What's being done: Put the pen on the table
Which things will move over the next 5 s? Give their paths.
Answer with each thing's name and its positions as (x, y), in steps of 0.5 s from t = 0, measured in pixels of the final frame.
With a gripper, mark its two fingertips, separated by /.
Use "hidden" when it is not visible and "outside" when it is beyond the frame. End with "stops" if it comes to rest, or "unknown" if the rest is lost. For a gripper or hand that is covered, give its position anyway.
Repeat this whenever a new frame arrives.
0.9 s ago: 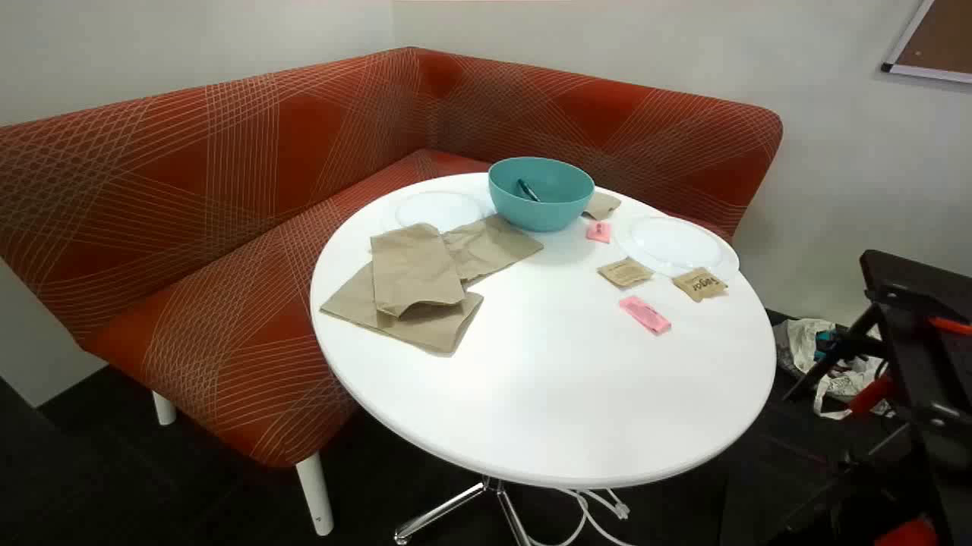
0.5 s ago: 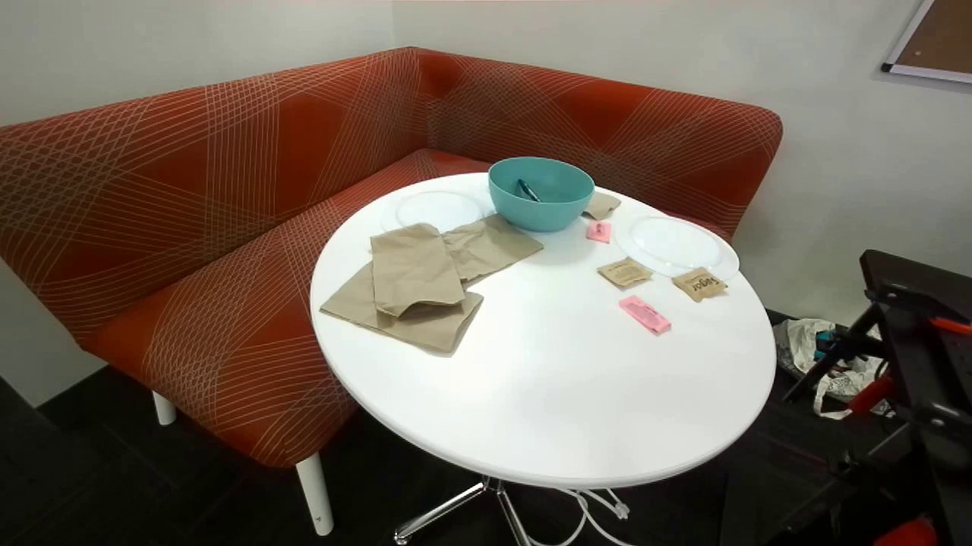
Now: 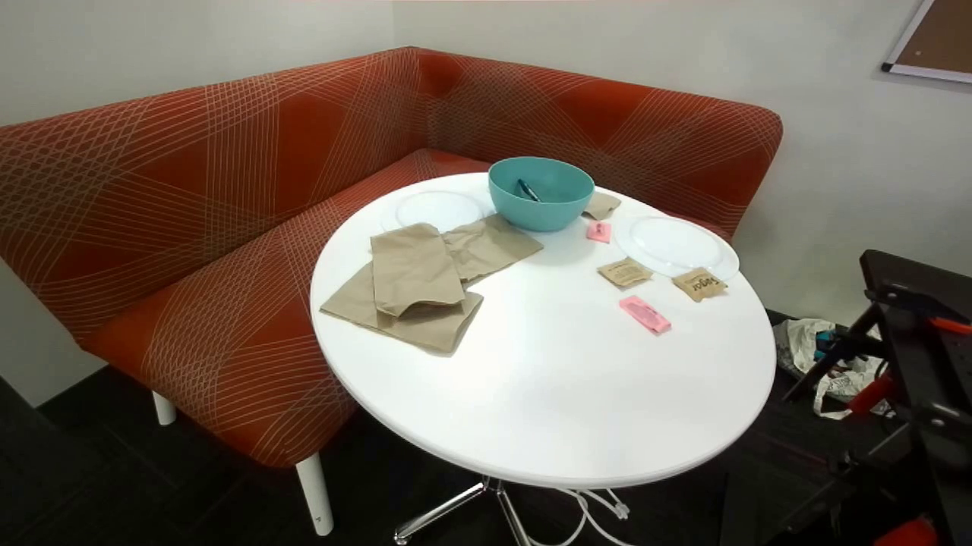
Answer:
blue pen: (530, 194) (530, 194) (530, 194) (530, 194) (530, 194) (530, 194) (530, 194) (530, 194) (531, 194) (529, 166) (528, 126)
gripper: outside outside (676, 54)/(625, 57) (624, 105)/(574, 111) (588, 133)/(539, 140) (568, 155)/(521, 163) (557, 177)/(510, 184) (549, 195)/(512, 201) (535, 197)/(524, 199) (528, 174)/(522, 175) (521, 101)/(515, 101)

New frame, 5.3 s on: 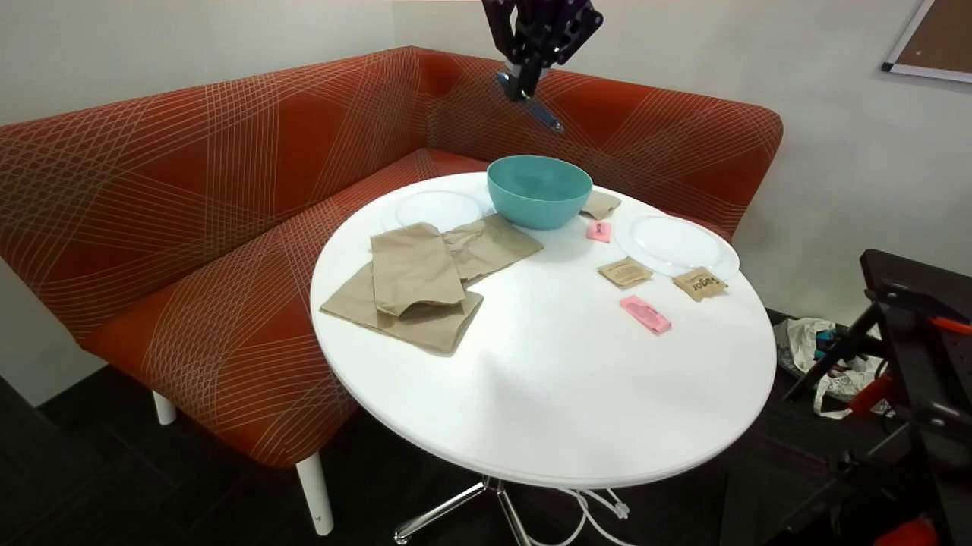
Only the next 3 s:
blue pen: (530, 103) (553, 197) (554, 272) (546, 314) (536, 352) (546, 343) (524, 362)
gripper: (521, 97)/(513, 96) (536, 185)/(526, 186) (540, 255)/(530, 258) (528, 309)/(519, 312) (522, 335)/(513, 338) (536, 322)/(488, 339) (546, 313)/(476, 337)

